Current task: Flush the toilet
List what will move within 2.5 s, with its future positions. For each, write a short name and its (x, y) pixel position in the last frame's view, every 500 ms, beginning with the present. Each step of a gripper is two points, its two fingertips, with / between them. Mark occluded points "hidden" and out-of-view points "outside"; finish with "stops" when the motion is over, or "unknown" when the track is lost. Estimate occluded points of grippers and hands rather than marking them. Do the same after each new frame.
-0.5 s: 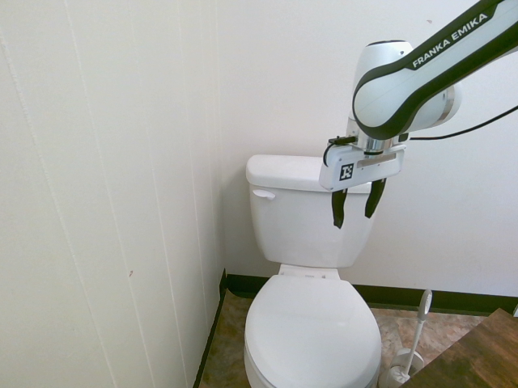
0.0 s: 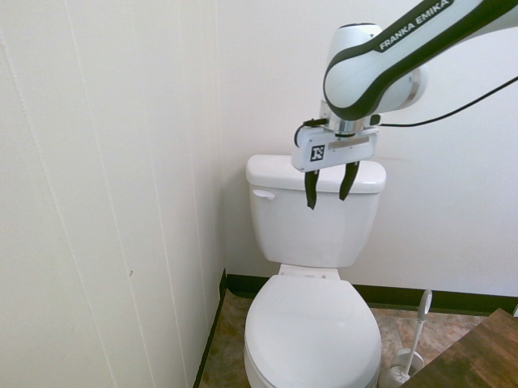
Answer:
robot gripper: (312, 209)/(342, 200) (263, 200)/(295, 193) (242, 192)/(273, 186) (244, 186)/(272, 181) (252, 181)/(268, 179) (258, 182)/(265, 181)

